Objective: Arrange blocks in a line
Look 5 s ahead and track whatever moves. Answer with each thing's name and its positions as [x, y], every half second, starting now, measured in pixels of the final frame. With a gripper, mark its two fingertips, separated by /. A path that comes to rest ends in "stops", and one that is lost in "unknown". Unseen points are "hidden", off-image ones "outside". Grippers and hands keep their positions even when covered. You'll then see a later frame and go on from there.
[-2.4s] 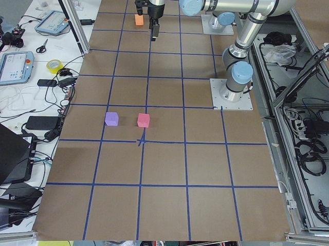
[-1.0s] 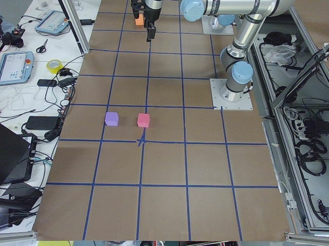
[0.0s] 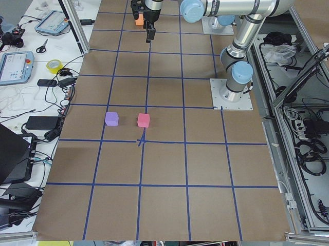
robot's left gripper: [148, 42]/[145, 29] [150, 45]/[147, 32] [151, 46]/[148, 34] [149, 49]/[147, 36] stops
robot's right gripper: outside outside outside outside [148, 6]/outside [143, 13]/[141, 6] [140, 17]/[140, 10] [140, 20]/[140, 14] [139, 22]/[139, 16] [138, 21]/[138, 17] [136, 20]/[136, 16]

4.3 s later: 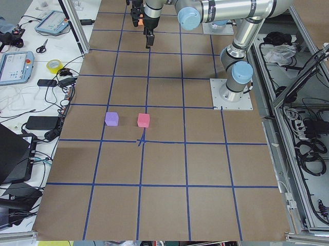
orange block: [139, 20] [139, 16] [139, 21] [138, 32] [137, 43] [137, 49] [138, 52] stops
robot's left gripper: [147, 48]/[145, 36] [148, 49]/[146, 36] [148, 48]/[146, 36] [148, 49]/[146, 36] [152, 45]/[149, 33] [161, 36]/[158, 23] [162, 36]/[160, 24] [162, 37]/[160, 25] [161, 38]/[159, 26] [159, 40]/[157, 28] [149, 41]/[148, 29]
robot's right gripper: [138, 23]/[138, 18] [136, 19]/[136, 15] [135, 25]/[136, 21] [135, 37]/[136, 33] [135, 46]/[136, 42] [136, 52]/[137, 47] [137, 55]/[138, 50] [137, 55]/[139, 47] [136, 40]/[138, 33] [140, 15]/[141, 8] outside

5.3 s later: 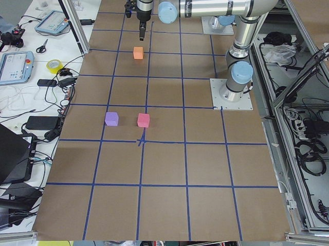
orange block: [138, 53] [138, 53] [138, 53] [136, 56] [134, 59] [131, 66] [125, 84] [120, 102] [120, 111] [122, 115] [123, 116]
robot's left gripper: [142, 40]/[143, 30] [135, 44]/[137, 34] [134, 52]/[136, 42] [136, 56]/[137, 46] [136, 57]/[136, 51] [128, 66]/[127, 61] [120, 82]/[121, 76] [115, 106]/[116, 100] [115, 115]/[116, 109] [118, 117]/[119, 111] [117, 117]/[119, 110]

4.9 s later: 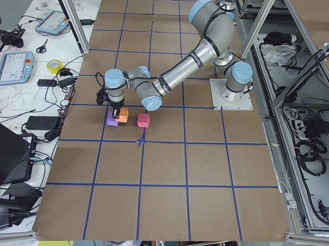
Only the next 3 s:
robot's left gripper: [118, 117]/[119, 111] [118, 116]/[119, 110] [121, 118]/[123, 111] [123, 121]/[124, 114] [122, 122]/[123, 115] [122, 108]/[124, 95] [137, 51]/[137, 38]

